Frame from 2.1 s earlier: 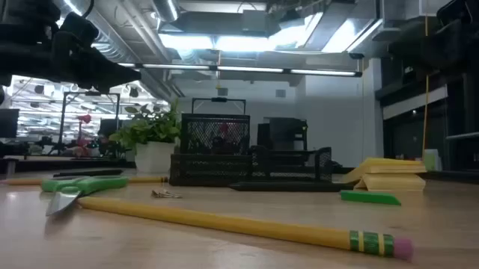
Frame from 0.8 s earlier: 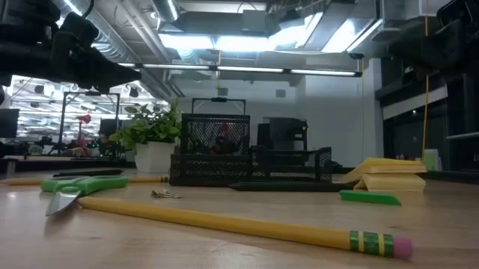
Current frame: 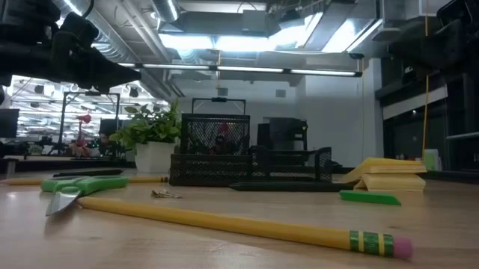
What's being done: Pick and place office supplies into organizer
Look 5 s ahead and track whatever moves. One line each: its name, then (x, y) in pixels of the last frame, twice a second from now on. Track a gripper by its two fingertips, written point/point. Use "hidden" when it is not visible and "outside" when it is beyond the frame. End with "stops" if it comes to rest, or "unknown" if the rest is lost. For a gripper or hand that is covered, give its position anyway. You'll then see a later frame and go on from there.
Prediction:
robot's right gripper: (391, 48)/(390, 49) (391, 48)/(390, 49) (391, 48)/(390, 49) (391, 48)/(390, 49) (391, 48)/(390, 49) (391, 48)/(390, 49) (391, 49)/(390, 50) (391, 52)/(390, 53) (392, 67)/(391, 68) (391, 48)/(390, 49) (390, 27)/(389, 29)

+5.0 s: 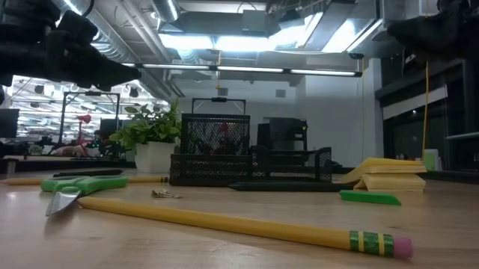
robot's left gripper: (139, 75)/(137, 74) (140, 73)/(137, 70) (140, 55)/(137, 51) (145, 35)/(139, 29) (149, 26)/(142, 19) (142, 16)/(132, 9) (142, 16)/(132, 10) (141, 20)/(131, 14) (149, 35)/(138, 28) (151, 40)/(139, 32) (151, 40)/(139, 32)
robot's right gripper: (390, 27)/(389, 29) (384, 35)/(376, 45) (387, 10)/(379, 20) (384, 21)/(374, 31) (368, 18)/(358, 29) outside/(372, 1) (415, 36)/(404, 44) (410, 90)/(397, 93) (412, 139)/(388, 129) (398, 178)/(380, 161) (389, 181)/(375, 165)

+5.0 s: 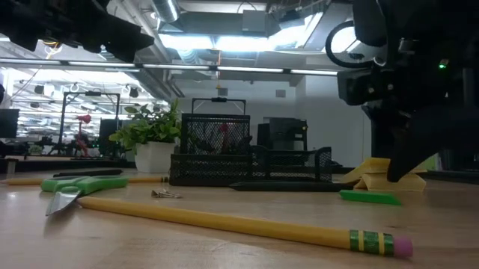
yellow sticky note pad: (385, 175) (384, 175) (387, 176) (388, 171) (379, 143) (341, 99) (305, 101) (294, 125) (294, 138) (294, 146) (296, 152)
robot's right gripper: (389, 181)/(375, 165) (392, 182)/(380, 168) (386, 175)/(385, 174) (395, 172)/(394, 171) (379, 128)/(379, 127) (342, 77)/(341, 77) (303, 87)/(303, 86) (298, 117)/(298, 116) (296, 128)/(296, 127) (294, 130)/(294, 130) (294, 142)/(294, 140)

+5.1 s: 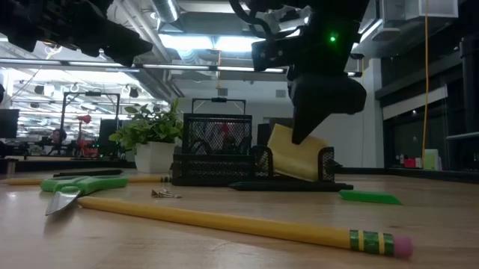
yellow sticky note pad: (296, 153) (295, 155) (292, 163) (291, 167) stops
robot's left gripper: (150, 47)/(137, 39) (150, 46)/(137, 39) (150, 47)/(137, 39) (149, 47)/(137, 39) (149, 47)/(137, 39) (147, 55)/(134, 48) (147, 55)/(134, 48) (152, 72)/(148, 64) (131, 110)/(132, 105) (124, 124)/(130, 123) (105, 146)/(115, 150)
robot's right gripper: (295, 144)/(295, 141) (294, 145)/(293, 138) (284, 145)/(285, 136) (286, 137)/(285, 129) (289, 86)/(289, 86) (299, 65)/(299, 65) (296, 52)/(296, 52) (298, 67)/(298, 67) (290, 76)/(290, 77) (289, 78)/(289, 78) (291, 83)/(291, 83)

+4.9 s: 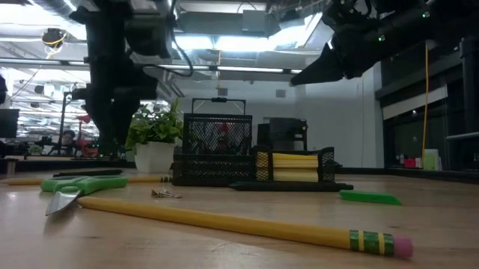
black pen: (88, 173) (88, 173) (88, 173) (86, 173) (82, 173) (83, 173) (91, 170) (113, 147) (137, 118) (162, 89) (184, 63)
robot's left gripper: (109, 142)/(120, 144) (101, 164)/(113, 167) (95, 175)/(108, 176) (99, 175)/(106, 176) (103, 176)/(105, 176) (107, 174)/(108, 174) (117, 169)/(117, 169) (122, 159)/(122, 159) (156, 111)/(156, 111) (174, 79)/(174, 78) (194, 43)/(193, 42)

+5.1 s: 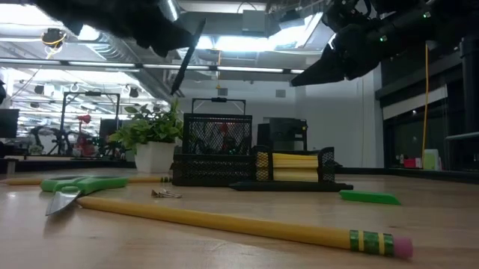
black pen: (188, 58) (189, 58) (216, 65) (222, 83) (227, 104) (228, 127) (224, 139) stops
robot's left gripper: (195, 41)/(194, 40) (196, 42)/(195, 40) (225, 48)/(224, 47) (232, 67)/(231, 65) (239, 93)/(239, 91) (239, 106)/(239, 104) (239, 106)/(239, 103) (234, 68)/(233, 64) (218, 46)/(213, 40) (202, 48)/(195, 43) (196, 44)/(193, 41)
robot's right gripper: (291, 84)/(291, 84) (290, 79)/(290, 79) (289, 78)/(289, 79) (290, 80)/(290, 80) (290, 80)/(290, 80) (290, 80)/(290, 80) (290, 80)/(290, 80) (291, 83)/(291, 83) (291, 83)/(291, 83) (304, 80)/(304, 81) (321, 63)/(321, 63)

